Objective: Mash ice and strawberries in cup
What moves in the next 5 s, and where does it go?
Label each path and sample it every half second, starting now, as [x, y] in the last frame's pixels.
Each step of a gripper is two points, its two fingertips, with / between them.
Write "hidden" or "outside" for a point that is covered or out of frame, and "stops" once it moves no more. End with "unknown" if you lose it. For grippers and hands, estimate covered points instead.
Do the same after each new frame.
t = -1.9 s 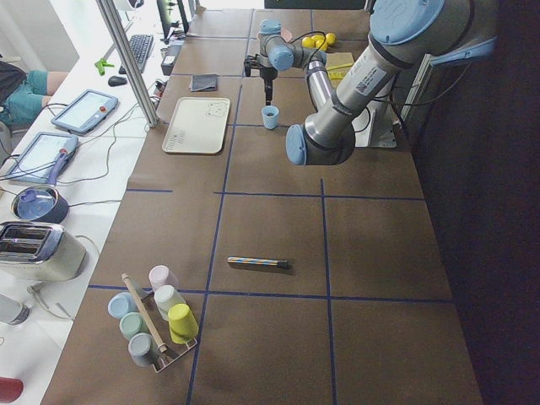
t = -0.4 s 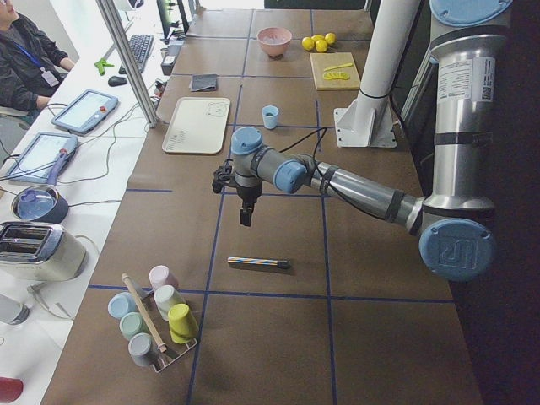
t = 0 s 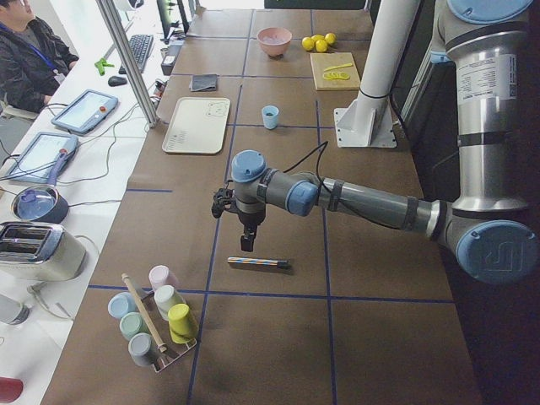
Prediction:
steel muddler with black tip: [258, 263] [258, 263] [258, 263] [258, 263] [258, 263] [258, 262] [254, 250] [252, 243] hidden hidden hidden
robot's left gripper: [250, 250]/[257, 226] [248, 262]/[252, 236] [240, 266]/[243, 242] [237, 271]/[240, 248] [240, 272]/[243, 249] [241, 269]/[244, 253] [241, 262]/[242, 254] [229, 222]/[232, 215] [222, 152]/[227, 147] [232, 105]/[238, 101] [246, 72]/[253, 70]

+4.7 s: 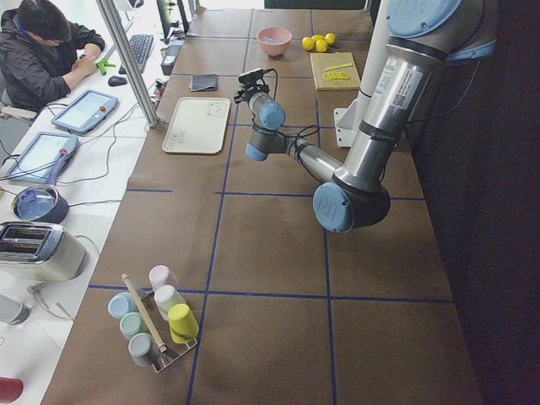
steel muddler with black tip: hidden hidden hidden [277, 77] [276, 84] [275, 91] [274, 98] [274, 98] [274, 96] [270, 96] [265, 97]
robot's left gripper: [240, 90]/[247, 87] [252, 61]/[259, 61] [273, 61]/[279, 60] [273, 66]/[279, 65] [272, 72]/[278, 71] [273, 78]/[279, 77] [272, 85]/[277, 84] [272, 87]/[277, 86] [271, 79]/[277, 78] [266, 65]/[272, 64] [263, 63]/[268, 63]

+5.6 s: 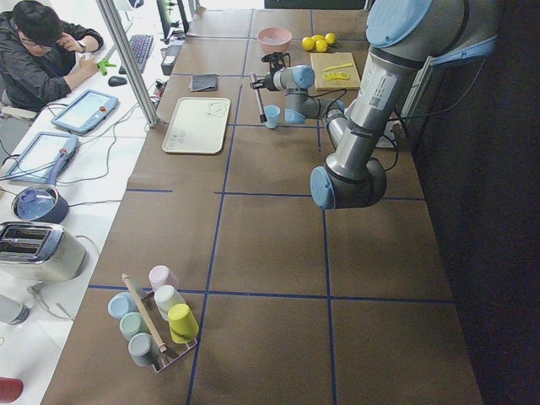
steel muddler with black tip: [258, 98] [254, 121] [249, 145] [240, 171] [240, 200] [245, 221] [251, 243] [256, 263] [256, 269] stops
robot's left gripper: [251, 85]/[257, 84] [244, 110]/[249, 109] [237, 136]/[242, 136] [224, 163]/[230, 161] [221, 199]/[225, 195] [231, 236]/[233, 230] [238, 259]/[239, 253] [238, 269]/[239, 262] [240, 274]/[242, 266] [239, 270]/[244, 249] [240, 260]/[246, 236]

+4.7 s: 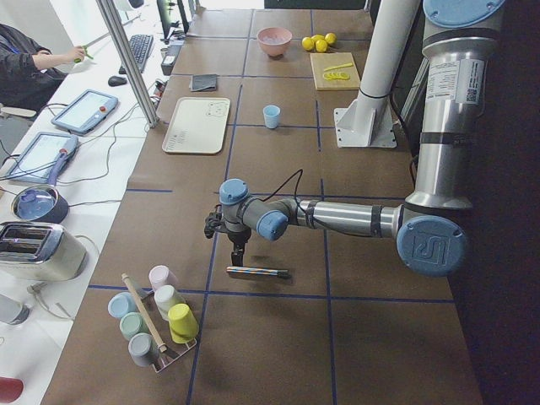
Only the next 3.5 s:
robot's left gripper: [241, 260]/[246, 238] [236, 272]/[244, 246] [241, 297]/[248, 266] [245, 300]/[251, 267] [251, 305]/[256, 272] stops

